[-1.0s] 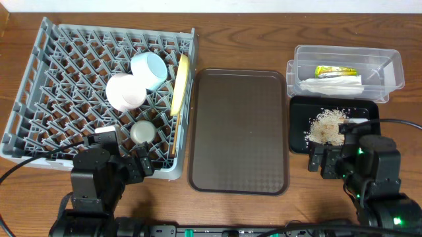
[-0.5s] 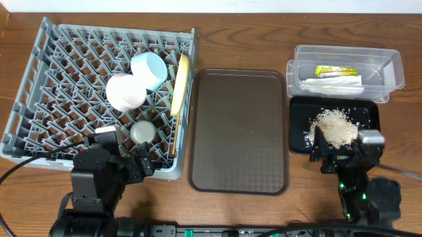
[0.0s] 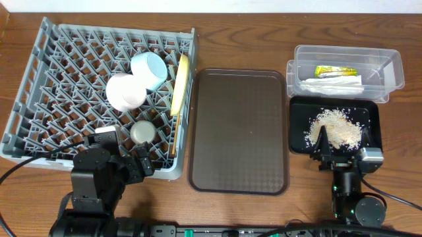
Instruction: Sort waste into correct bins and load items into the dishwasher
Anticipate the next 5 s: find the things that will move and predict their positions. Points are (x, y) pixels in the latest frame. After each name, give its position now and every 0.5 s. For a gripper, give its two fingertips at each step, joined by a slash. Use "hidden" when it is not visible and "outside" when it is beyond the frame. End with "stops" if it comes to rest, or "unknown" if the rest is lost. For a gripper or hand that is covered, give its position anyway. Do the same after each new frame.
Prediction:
robot's left gripper: (112, 148)/(147, 143) (112, 148)/(147, 143) (112, 148)/(147, 143) (112, 148)/(147, 143) (112, 148)/(147, 143) (108, 154)/(144, 149) (111, 140)/(144, 136) (115, 131)/(149, 130) (117, 134)/(151, 134) stops
robot's right gripper: (324, 126)/(362, 129) (318, 133)/(354, 136) stops

